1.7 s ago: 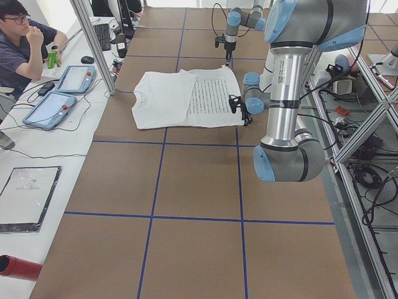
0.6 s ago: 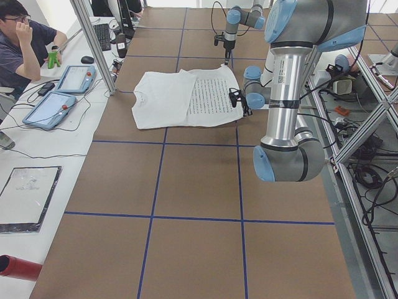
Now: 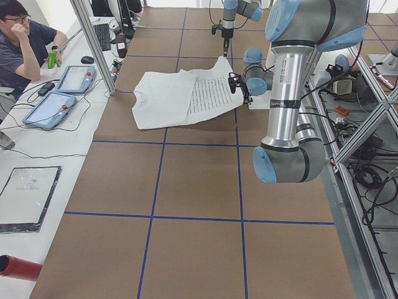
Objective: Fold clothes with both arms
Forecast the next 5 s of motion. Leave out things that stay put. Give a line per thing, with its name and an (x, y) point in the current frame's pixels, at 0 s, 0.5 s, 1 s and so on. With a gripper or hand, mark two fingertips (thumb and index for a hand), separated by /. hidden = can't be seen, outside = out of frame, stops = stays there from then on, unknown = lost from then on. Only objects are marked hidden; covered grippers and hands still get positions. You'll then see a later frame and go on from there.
white printed T-shirt: (188, 97) (196, 97) (204, 98) (204, 99) (200, 101) (197, 103) (194, 103) (191, 103) (188, 102) stops
robot's left gripper: (245, 104)/(245, 103) (248, 98)/(248, 97) (264, 87)/(264, 87) (265, 88)/(264, 87) (247, 91)/(247, 90) (220, 95)/(220, 95) (196, 105)/(196, 105) (185, 115)/(184, 115) (177, 120)/(177, 120) (172, 125)/(172, 124) (167, 126)/(167, 126)
robot's right gripper: (226, 58)/(226, 58) (233, 50)/(233, 50) (244, 45)/(244, 45) (239, 42)/(239, 42) (221, 46)/(221, 46) (204, 45)/(204, 45) (190, 51)/(190, 51) (176, 56)/(176, 56) (167, 61)/(167, 61) (165, 63)/(165, 63) (164, 63)/(164, 63)

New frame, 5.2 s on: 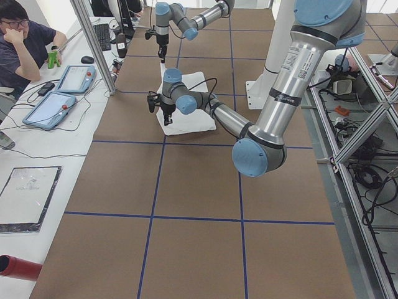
white printed T-shirt: (185, 103) (185, 104) (185, 105) (185, 105) (185, 105) (185, 105) (185, 105) (186, 104) (186, 103) (190, 95) (197, 88)
robot's left gripper: (166, 125)/(166, 125) (166, 123)/(166, 123) (165, 126)/(164, 122) (166, 128)/(163, 116) (166, 124)/(164, 111) (167, 119)/(165, 106) (166, 116)/(164, 103) stops
robot's right gripper: (164, 63)/(164, 63) (164, 65)/(164, 64) (165, 65)/(165, 65) (164, 67)/(166, 63) (171, 66)/(174, 61) (193, 71)/(195, 64) (202, 76)/(203, 69) (205, 79)/(205, 73) (203, 76)/(203, 75) (201, 68)/(201, 68) (212, 56)/(212, 56)

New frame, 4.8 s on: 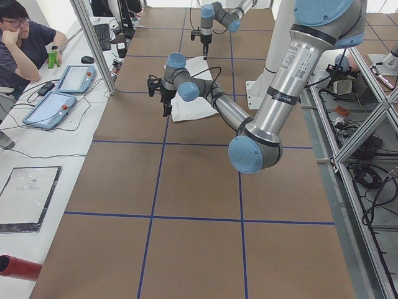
white printed T-shirt: (192, 90) (207, 83) (221, 77) (226, 77) (228, 77) (228, 77) (228, 77) (228, 77) (227, 76) (227, 76) (224, 78)
robot's left gripper: (165, 116)/(163, 103) (164, 116)/(162, 103) (164, 117)/(162, 104) (164, 116)/(162, 103) (181, 106)/(179, 93) (216, 100)/(212, 88) (225, 105)/(221, 93) (224, 106)/(220, 96) (224, 105)/(220, 96) (223, 103)/(221, 98) (218, 100)/(217, 99)
robot's right gripper: (206, 60)/(206, 60) (229, 56)/(229, 56) (259, 61)/(259, 61) (267, 63)/(266, 62) (247, 64)/(246, 58) (223, 55)/(224, 51) (214, 51)/(217, 47) (213, 50)/(215, 46) (212, 49)/(215, 46) stops

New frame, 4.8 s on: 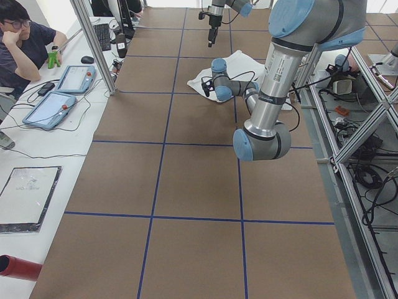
white printed T-shirt: (227, 76) (218, 81) (210, 86) (198, 90) (185, 93) (184, 94) stops
robot's left gripper: (221, 100)/(221, 99) (207, 101)/(206, 100) (182, 103)/(181, 102) (159, 104)/(159, 102) (149, 100)/(149, 99) (143, 101)/(143, 95) (143, 105)/(144, 92) (156, 108)/(157, 94) (168, 102)/(169, 89) stops
robot's right gripper: (211, 48)/(214, 45) (209, 48)/(212, 44) (206, 49)/(210, 46) (206, 50)/(209, 46) (205, 49)/(209, 46) (205, 50)/(208, 47) (204, 56)/(205, 51) (208, 68)/(207, 60) (215, 77)/(211, 67) (217, 82)/(213, 73) (219, 84)/(215, 75)

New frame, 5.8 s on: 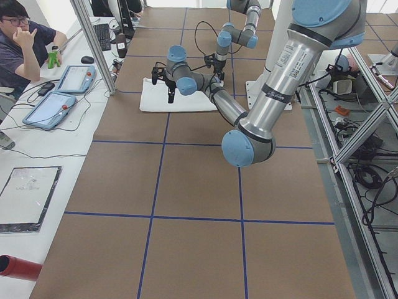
hand on the left: (15, 34)/(19, 27) (13, 30)/(18, 24) (11, 26)/(17, 22) (9, 26)/(13, 21) (6, 30)/(7, 25) (3, 33)/(3, 27) (5, 33)/(9, 28) (7, 32)/(15, 28) (8, 31)/(20, 28) stops
robot's left gripper: (170, 103)/(171, 89) (172, 102)/(173, 89) (173, 102)/(174, 89) (174, 102)/(175, 89) (183, 104)/(183, 90) (209, 103)/(205, 91) (221, 109)/(215, 98) (222, 112)/(216, 102) (226, 112)/(222, 103) (224, 111)/(220, 104) (222, 111)/(218, 104)
robot's right gripper: (220, 83)/(216, 74) (218, 80)/(214, 71) (219, 74)/(215, 65) (216, 69)/(212, 61) (212, 68)/(209, 60) (209, 64)/(207, 57) (207, 62)/(206, 55) stops

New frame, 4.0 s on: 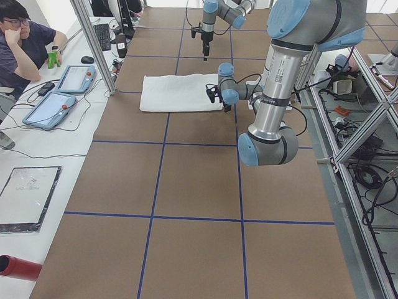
hand on the left: (8, 31)/(20, 28) (8, 31)/(19, 28) (8, 31)/(19, 28) (7, 31)/(18, 28) (7, 31)/(18, 28) (7, 31)/(17, 28) (8, 31)/(17, 27) (12, 29)/(24, 25) (14, 27)/(29, 24) (14, 26)/(29, 24) (16, 42)/(26, 42)
robot's left gripper: (226, 112)/(221, 103) (224, 112)/(220, 104) (222, 111)/(218, 104) (222, 111)/(218, 103) (220, 107)/(219, 105) (220, 104)/(220, 103) stops
robot's right gripper: (206, 61)/(205, 54) (206, 61)/(205, 54) (206, 61)/(205, 54) (206, 61)/(205, 54) (206, 61)/(205, 54) (206, 62)/(207, 55) (212, 71)/(217, 65) (214, 80)/(220, 74) (214, 84)/(221, 77) stops

